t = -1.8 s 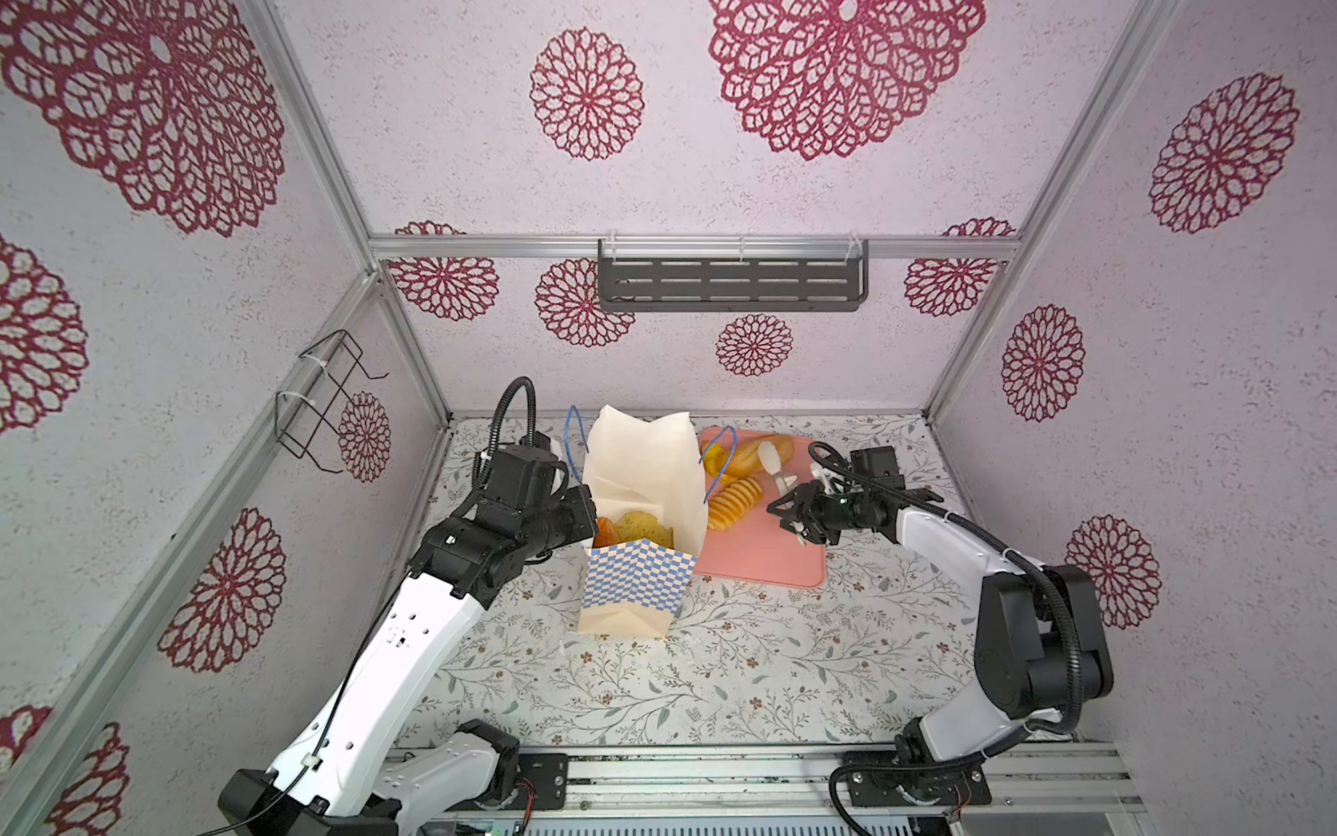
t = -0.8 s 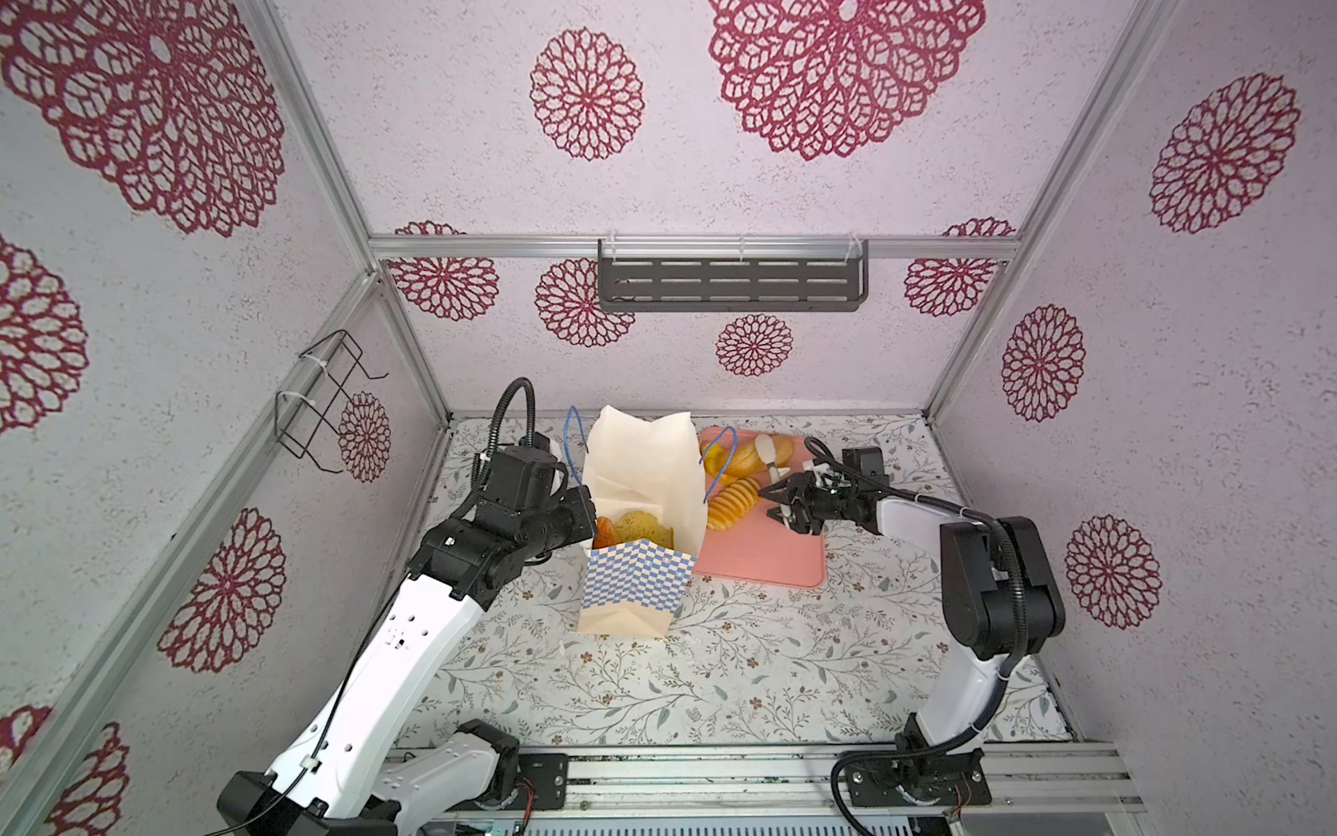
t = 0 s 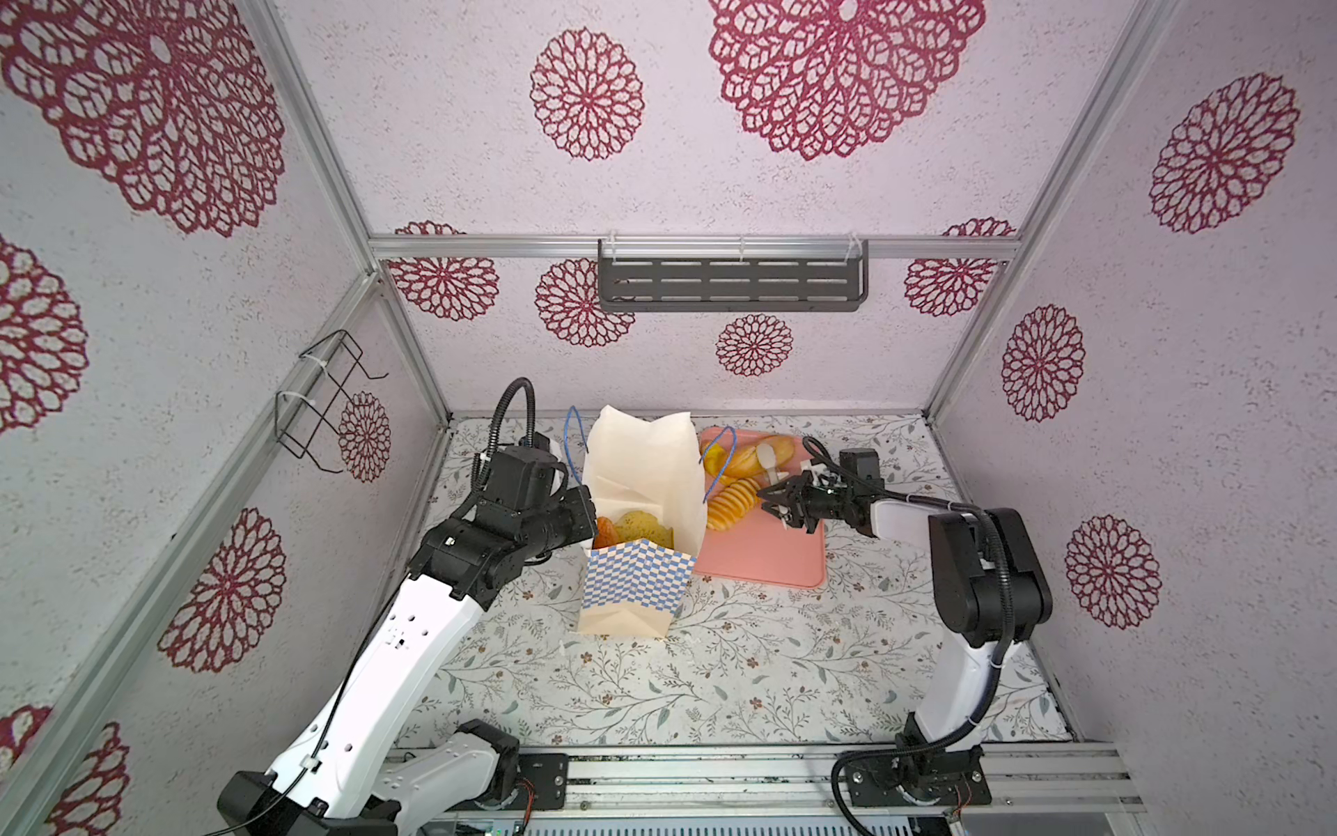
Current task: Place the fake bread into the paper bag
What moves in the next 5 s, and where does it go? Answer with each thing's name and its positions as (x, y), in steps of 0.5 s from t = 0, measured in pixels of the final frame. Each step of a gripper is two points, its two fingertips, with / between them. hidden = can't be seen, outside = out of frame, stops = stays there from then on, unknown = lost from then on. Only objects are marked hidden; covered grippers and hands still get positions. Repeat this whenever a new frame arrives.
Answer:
long bread loaf: (758, 454) (777, 445) (793, 383) (723, 361) (669, 406) (660, 443) (652, 467) (643, 483) stops
white-tipped tongs: (783, 485) (798, 483) (813, 445) (762, 441) (717, 483) (710, 512) (707, 521) (706, 522) (714, 500) (779, 442) (824, 451)
robot's right gripper: (759, 492)/(763, 503) (779, 494)/(785, 504) (795, 465)/(804, 470) (744, 471)/(754, 470) (708, 517)/(720, 511) (704, 551)/(715, 544) (705, 562)/(717, 555) (701, 561)/(719, 550) (698, 547)/(716, 538) (752, 483)/(772, 477) (826, 483)/(848, 486)

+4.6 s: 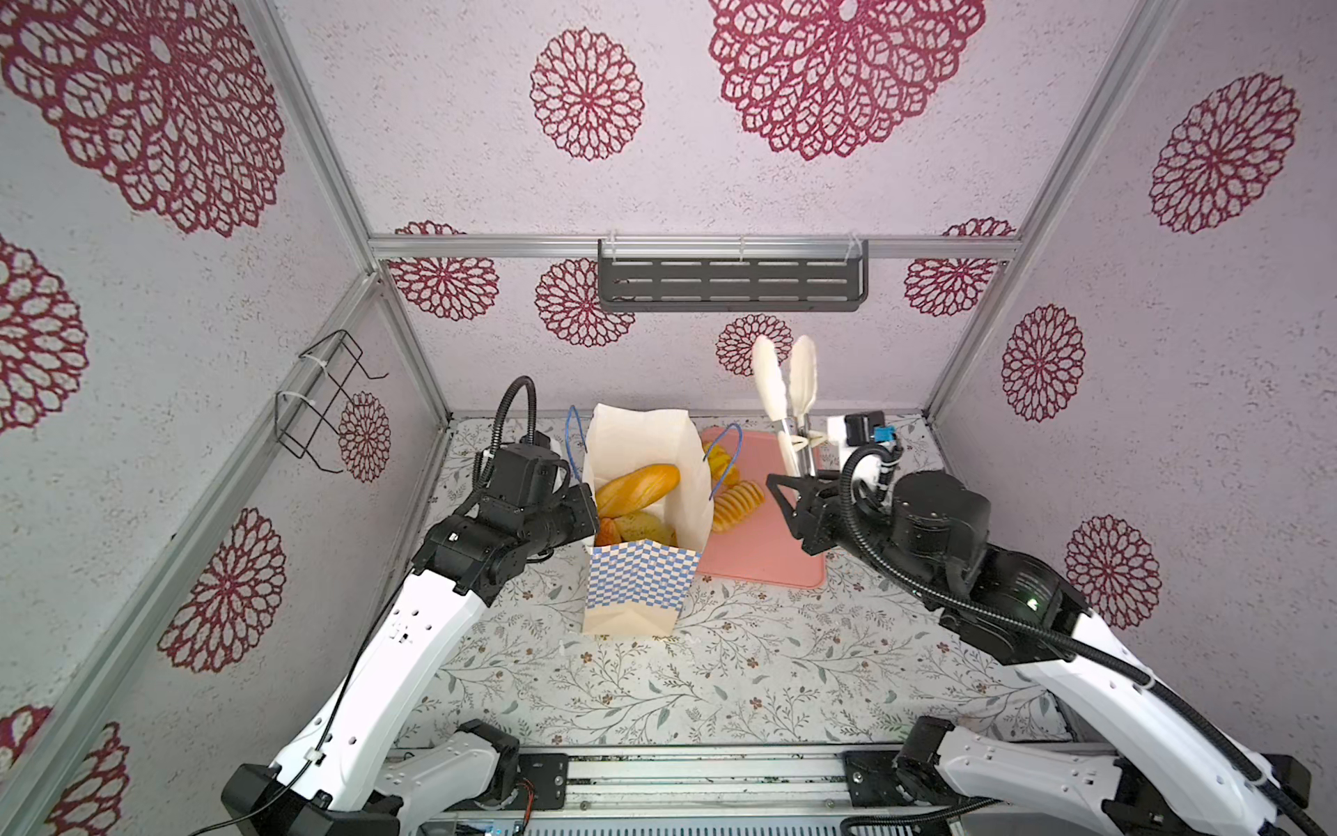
ridged spiral bread: (733, 504) (733, 504) (733, 504) (733, 504) (733, 504) (733, 504) (733, 504) (734, 504) (736, 504) (742, 502) (760, 491)
white-tipped tongs: (796, 433) (829, 454) (832, 482) (802, 513) (775, 534) (763, 543) (756, 545) (756, 545) (756, 543) (761, 542) (780, 537)
robot's right gripper: (768, 478)/(789, 473) (826, 486)/(847, 489) (806, 511)/(823, 515) (782, 535)/(795, 540) (758, 562)/(769, 570) (748, 565)/(760, 577) (742, 567)/(753, 580) (736, 565)/(747, 578) (738, 562)/(745, 570) (739, 561)/(745, 569) (759, 560)/(768, 567)

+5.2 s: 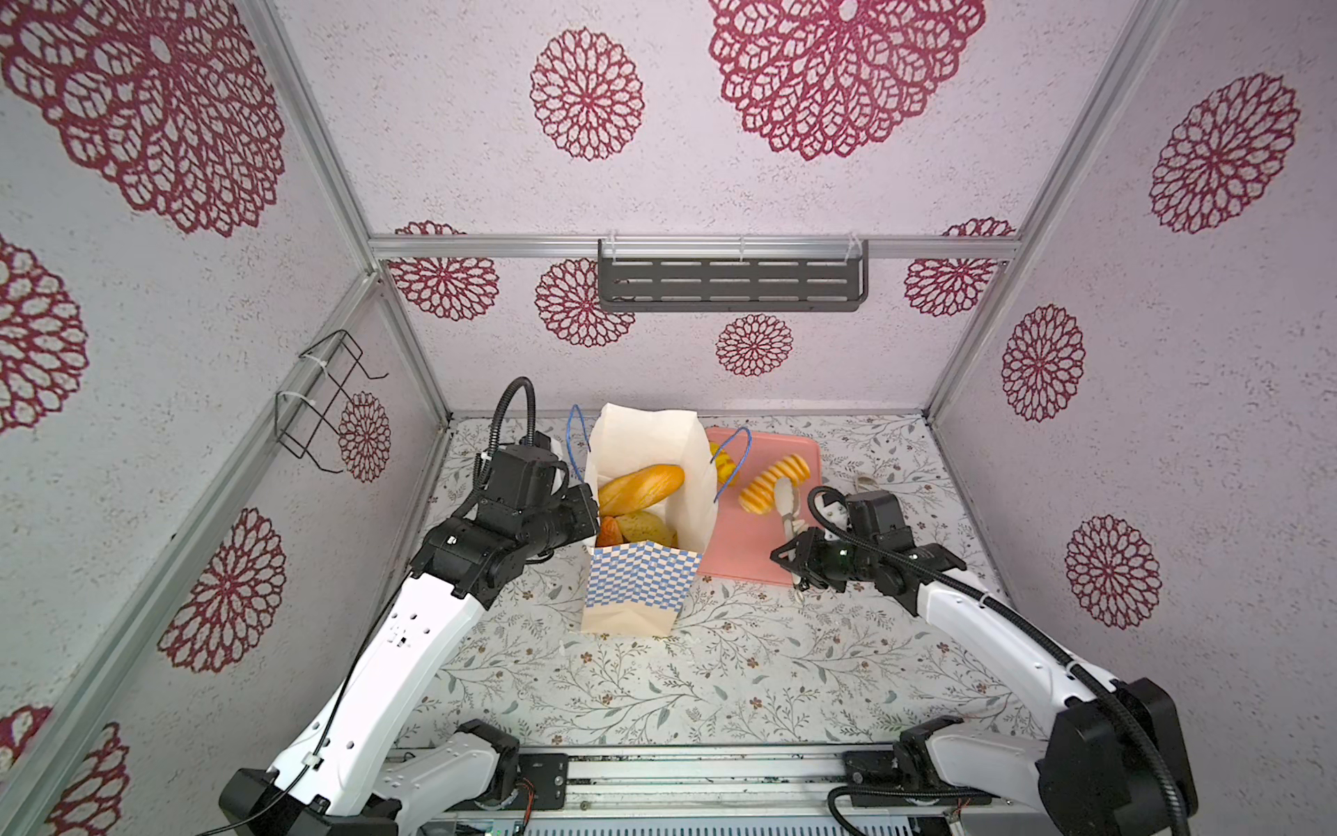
ridged spiral bread: (773, 483) (766, 429) (750, 379) (704, 391) (669, 432) (658, 452) (657, 456) (650, 474) (633, 512) stops
white-tipped tongs: (792, 533) (792, 496) (783, 463) (747, 476) (720, 510) (712, 529) (709, 531) (710, 530) (716, 527) (752, 515) (789, 504)
robot's right gripper: (772, 555)/(781, 561) (796, 510)/(806, 515) (788, 472)/(798, 474) (727, 507)/(737, 504) (709, 550)/(719, 545) (705, 566)/(715, 561) (701, 568)/(712, 563) (702, 566)/(713, 561) (701, 564)/(716, 557) (765, 476)/(782, 473) (788, 506)/(800, 508)

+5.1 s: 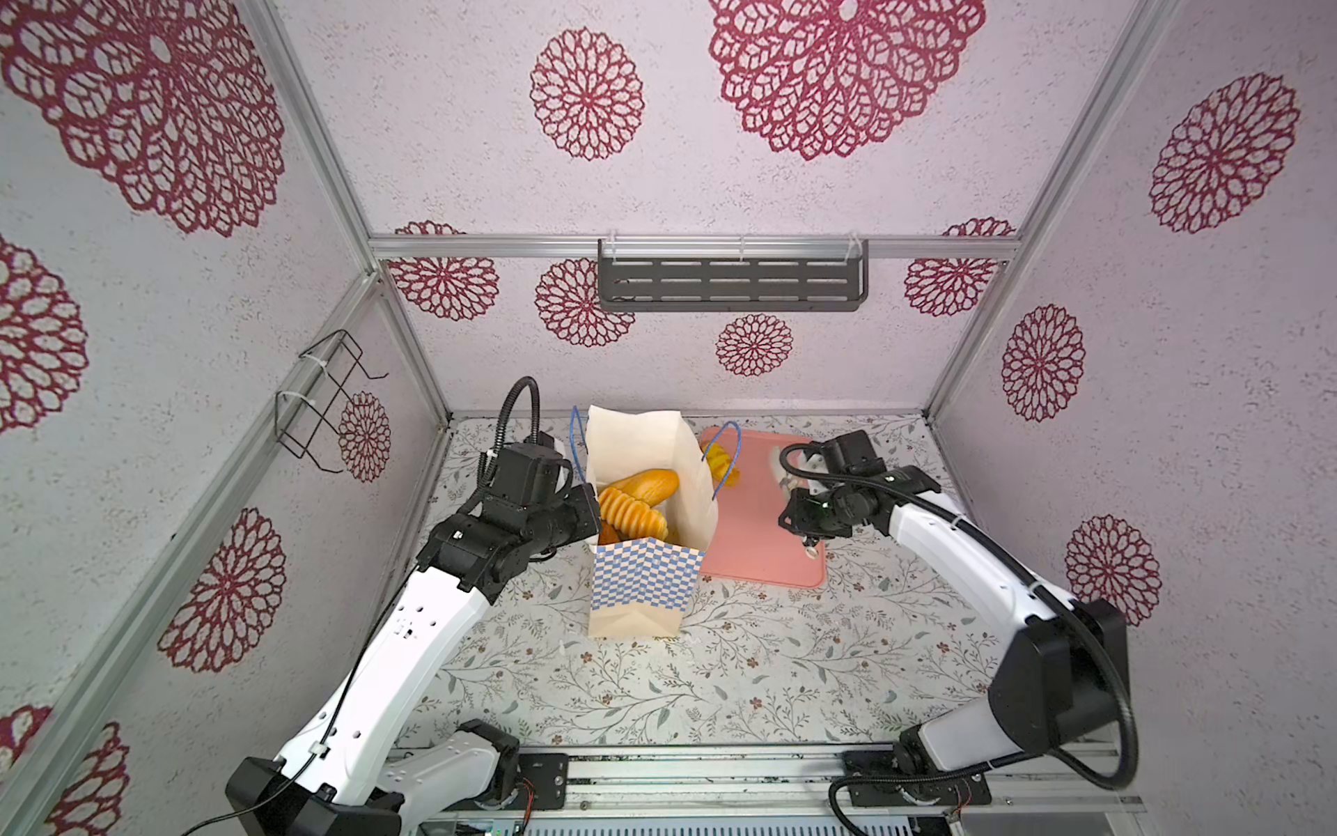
small yellow croissant: (719, 464) (719, 464) (719, 464) (717, 461) (726, 457) (751, 436) (773, 404) (735, 347) (631, 385) (628, 410) (624, 439)
white-tipped tongs: (796, 502) (762, 506) (748, 497) (745, 492) (752, 491) (777, 486) (800, 472) (771, 443) (696, 485) (693, 503) (689, 525)
checkered paper bag: (646, 522) (643, 522) (633, 527) (632, 528) (631, 529) (630, 529) (629, 529) (629, 525) (623, 525) stops
robot's left gripper: (597, 508)/(599, 508) (590, 507)/(592, 506) (579, 512)/(581, 511) (577, 514)/(579, 514) (577, 514)/(579, 513) (577, 512)/(579, 512) (582, 503)/(583, 502) (581, 500)/(583, 499) (573, 498)/(586, 492) (561, 495)/(589, 483) (539, 506)/(576, 490)
robot's right gripper: (780, 522)/(792, 524) (757, 538)/(773, 534) (750, 533)/(768, 528) (745, 521)/(760, 517) (749, 527)/(761, 523) (776, 529)/(788, 527) (792, 506)/(806, 505) (760, 474)/(772, 472) (692, 523)/(702, 516) (690, 536)/(702, 529) (684, 565)/(695, 557)

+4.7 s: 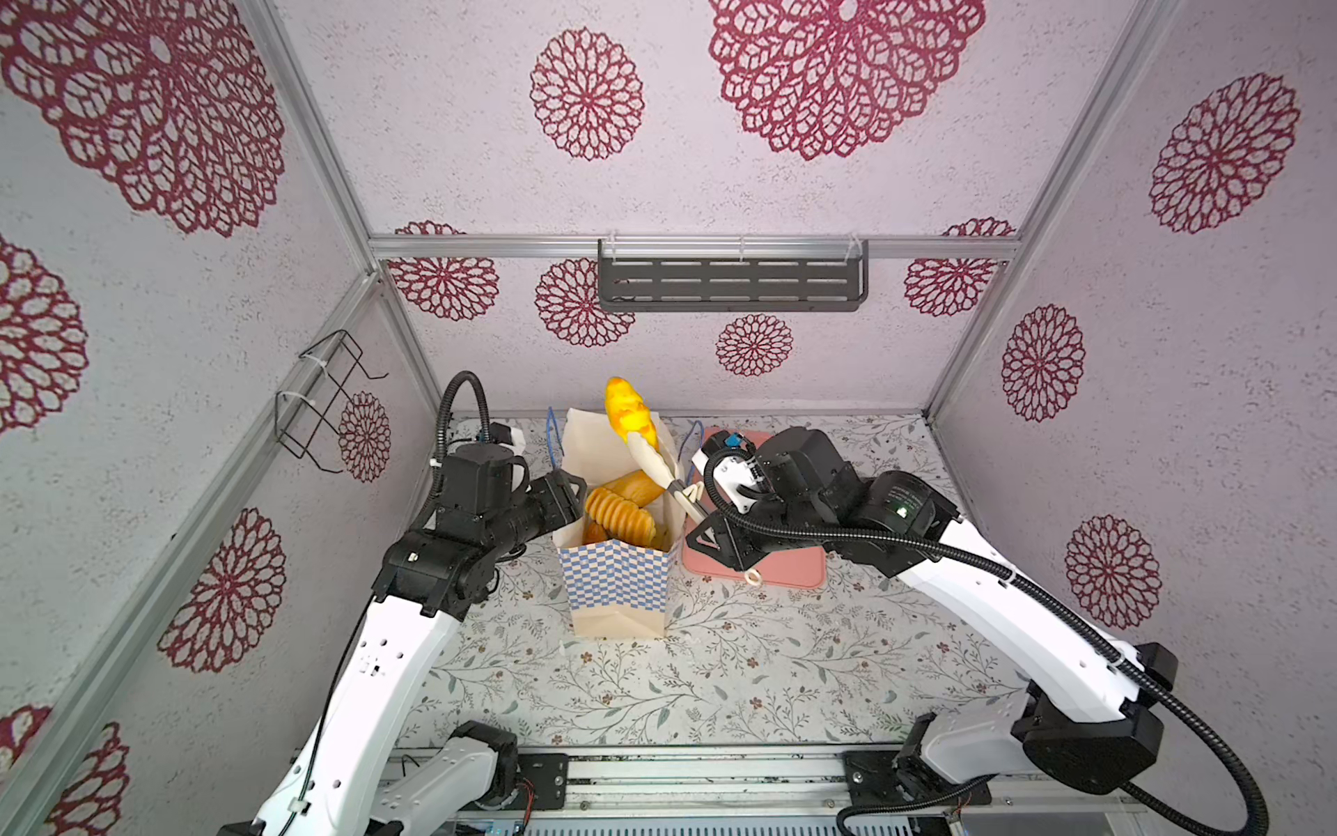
small yellow croissant: (631, 414) (619, 455) (638, 508) hidden hidden hidden hidden hidden hidden hidden hidden
white-tipped tongs: (694, 506) (686, 537) (685, 539) (687, 497) (844, 426) (870, 520) (870, 554) stops
robot's left gripper: (552, 498)/(584, 484) (531, 513)/(569, 495) (520, 511)/(559, 493) (504, 502)/(547, 484) (457, 505)/(513, 479) (447, 522)/(497, 483) (458, 532)/(501, 492) (461, 531)/(501, 491) (462, 531)/(503, 491) (460, 523)/(501, 484) (408, 500)/(463, 467)
robot's right gripper: (688, 542)/(699, 535) (685, 574)/(696, 566) (684, 576)/(701, 565) (680, 531)/(693, 522) (822, 456)/(838, 456) (869, 573)/(882, 579) (862, 591)/(878, 598) (858, 593)/(878, 602) (851, 588)/(887, 604) (857, 557)/(896, 574) (916, 478)/(972, 504)

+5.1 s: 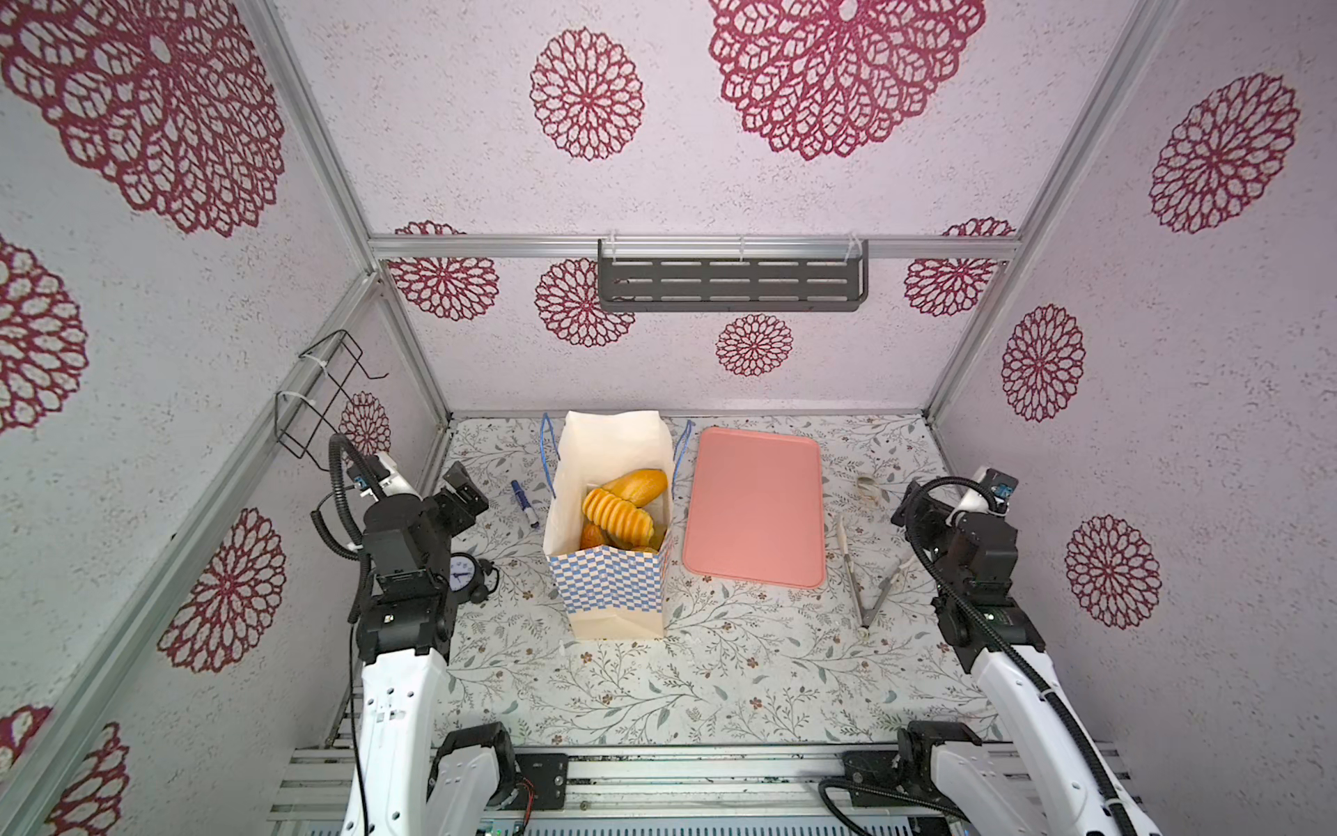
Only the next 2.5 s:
robot's left gripper: (404, 500)/(458, 466) (422, 555)/(470, 524) (441, 534)/(491, 511) stops
robot's right gripper: (913, 485)/(969, 510) (901, 530)/(955, 550) (876, 535)/(930, 549) stops

